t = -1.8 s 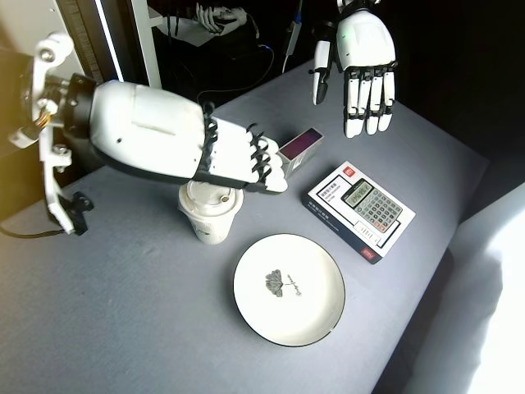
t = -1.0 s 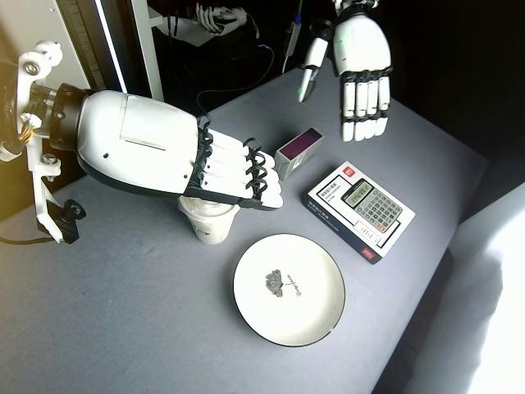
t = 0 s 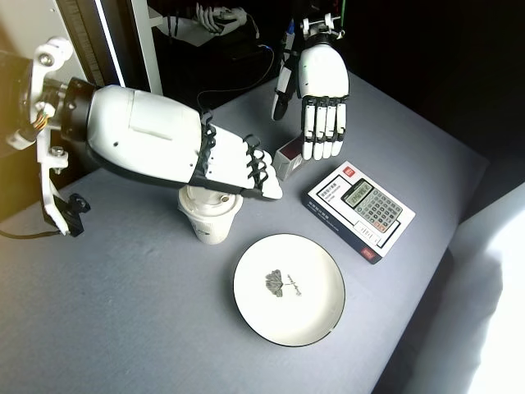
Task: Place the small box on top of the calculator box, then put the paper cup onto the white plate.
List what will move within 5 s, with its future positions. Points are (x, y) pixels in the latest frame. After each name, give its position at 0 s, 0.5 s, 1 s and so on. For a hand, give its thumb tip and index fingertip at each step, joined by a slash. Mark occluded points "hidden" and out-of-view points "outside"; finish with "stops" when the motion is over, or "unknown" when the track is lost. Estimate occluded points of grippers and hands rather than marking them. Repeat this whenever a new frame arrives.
small box with a purple side: (299, 154) (299, 154) (297, 152) (295, 149) (292, 145) (293, 143) (323, 149) (333, 165) (342, 181) (345, 185) (347, 184)
right robot hand: (276, 119)/(307, 158) (277, 126)/(297, 164) (278, 133)/(298, 172) (281, 137)/(296, 173) (286, 140)/(291, 169) (288, 138)/(294, 160) (318, 139)/(326, 162) (328, 154)/(337, 180) (338, 169)/(348, 198) (342, 174)/(352, 201) (343, 175)/(354, 201)

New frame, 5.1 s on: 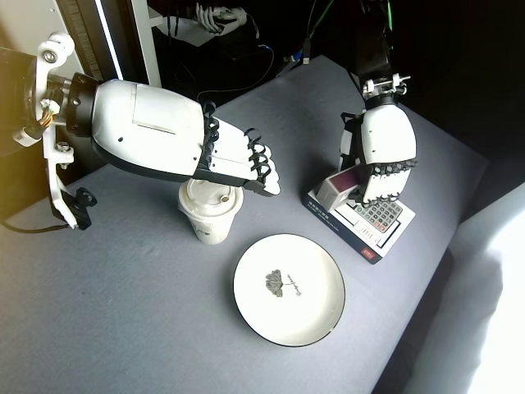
left robot hand: (201, 149)/(269, 154) (205, 154)/(275, 156) (208, 167)/(281, 173) (205, 163)/(281, 163) (201, 162)/(272, 159) (197, 163)/(268, 161) (194, 165)/(264, 163) (192, 168)/(262, 165) (190, 171)/(261, 167) stops
right robot hand: (344, 175)/(354, 201) (334, 177)/(361, 216) (325, 178)/(364, 223) (314, 169)/(372, 216) (314, 140)/(377, 186) (296, 114)/(345, 161) (281, 98)/(321, 144) (274, 94)/(309, 140) (266, 91)/(296, 137) stops

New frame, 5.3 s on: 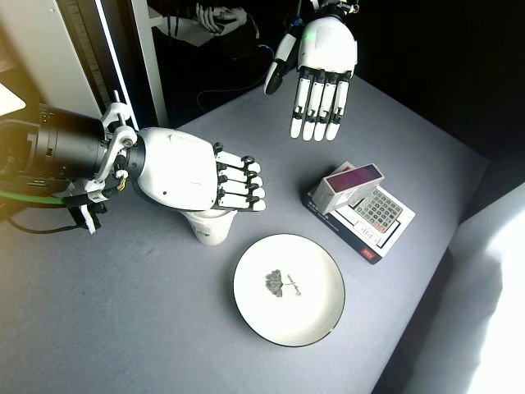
white paper cup with lid: (210, 208) (205, 208) (204, 208) (203, 208) (203, 209) (202, 209) (200, 209) (201, 210) (203, 211) (212, 215) (246, 233)
left robot hand: (185, 175)/(259, 168) (181, 176)/(255, 169) (181, 177)/(253, 169) (180, 179)/(250, 169) (180, 179)/(249, 168) (180, 180)/(249, 168) (179, 184)/(239, 173) (180, 186)/(234, 176) (182, 186)/(238, 178) (190, 190)/(248, 183) (224, 206)/(284, 201)
right robot hand: (267, 94)/(294, 137) (267, 94)/(294, 137) (269, 95)/(295, 138) (272, 97)/(297, 138) (273, 97)/(298, 138) (274, 97)/(299, 139) stops

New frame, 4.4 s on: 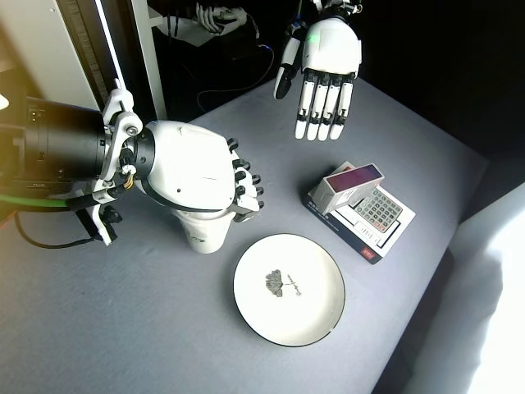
white paper cup with lid: (205, 212) (239, 229) (273, 247) (293, 257) hidden hidden hidden hidden hidden hidden hidden
left robot hand: (183, 186)/(240, 179) (217, 203)/(277, 197) (251, 220)/(314, 215) (273, 233)/(336, 229) (276, 241)/(336, 236) (281, 249)/(341, 243) (284, 251)/(344, 246) (283, 250)/(346, 246) (278, 245)/(364, 243) (270, 238)/(391, 239) (276, 224)/(399, 226)

